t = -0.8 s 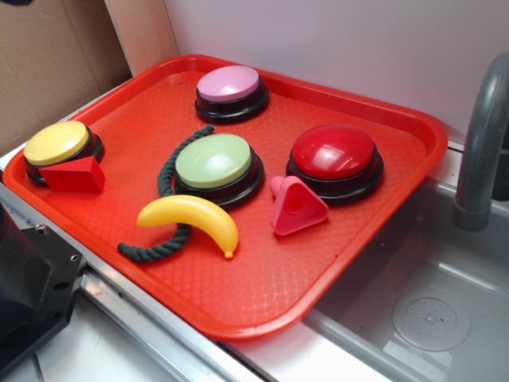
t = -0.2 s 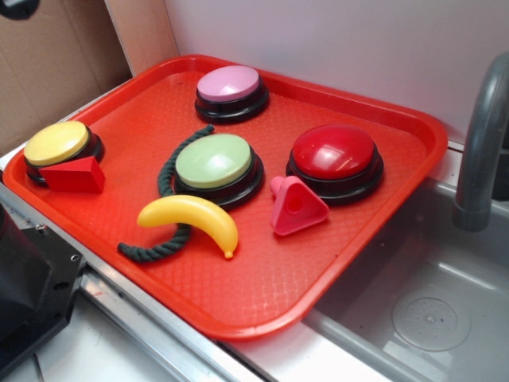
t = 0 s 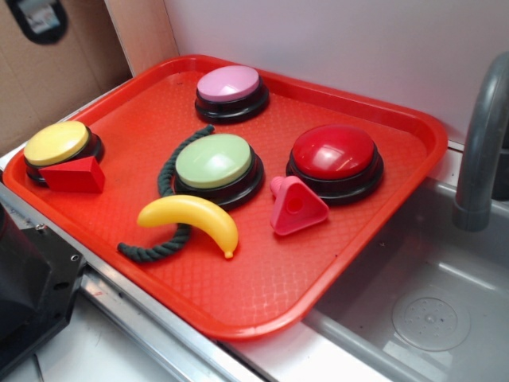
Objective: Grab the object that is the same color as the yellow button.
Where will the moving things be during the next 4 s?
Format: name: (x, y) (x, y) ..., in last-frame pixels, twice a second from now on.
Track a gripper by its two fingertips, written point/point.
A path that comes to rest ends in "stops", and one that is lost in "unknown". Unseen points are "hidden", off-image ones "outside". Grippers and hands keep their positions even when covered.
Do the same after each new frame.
yellow toy banana: (193, 216) (193, 216) (193, 216) (193, 216) (193, 211) (191, 197) (190, 184) (125, 107) (60, 31)
robot's right gripper: (34, 1)/(54, 30) (154, 50)/(133, 97) (229, 126)/(186, 172) (254, 189)/(207, 232) (258, 210)/(209, 254) (254, 225)/(222, 253) (246, 195)/(218, 222) (178, 94)/(166, 116) (101, 44)/(114, 57)

